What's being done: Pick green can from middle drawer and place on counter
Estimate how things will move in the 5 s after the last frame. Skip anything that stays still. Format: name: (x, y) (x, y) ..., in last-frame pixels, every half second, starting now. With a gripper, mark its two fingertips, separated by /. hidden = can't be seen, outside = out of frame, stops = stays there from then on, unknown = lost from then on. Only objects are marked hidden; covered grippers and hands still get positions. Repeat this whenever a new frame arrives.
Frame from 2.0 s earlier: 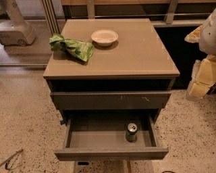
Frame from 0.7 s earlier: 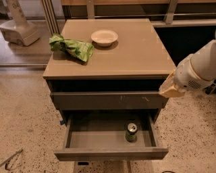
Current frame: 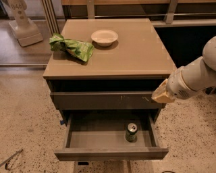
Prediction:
robot gripper with yellow fingers: (152, 98)/(153, 95) (151, 113)/(151, 110) (148, 131)/(150, 128) (146, 136)/(147, 133) (146, 137)/(147, 134) (144, 138)/(145, 135) (142, 138)/(142, 134) (138, 140)/(141, 131) (134, 143)/(141, 127) (132, 142)/(140, 124) (129, 140)/(136, 121)

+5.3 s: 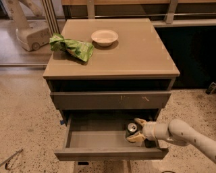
green soda can: (131, 132) (131, 132) (132, 132) (131, 132) (131, 131) (131, 123) (132, 120) (133, 111) (137, 90) (137, 86) (135, 75)
robot gripper with yellow fingers: (127, 139)/(134, 120) (126, 138)/(133, 120) (126, 135)/(131, 123) (126, 135)/(131, 123) (125, 134)/(130, 121) (124, 126)/(131, 112) (125, 124)/(131, 109) (125, 115)/(131, 99) (128, 95)/(135, 76) (128, 90)/(135, 72) (127, 77)/(135, 61)

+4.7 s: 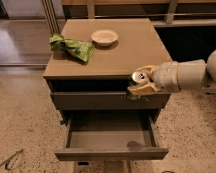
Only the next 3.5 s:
green soda can: (137, 85) (135, 70) (134, 60) (133, 53) (132, 54) (130, 57) stops
robot gripper with yellow fingers: (128, 89)/(136, 71) (127, 72)/(134, 56) (126, 61)/(134, 47) (126, 54)/(133, 41) (125, 54)/(132, 41) (123, 57)/(131, 44) stops

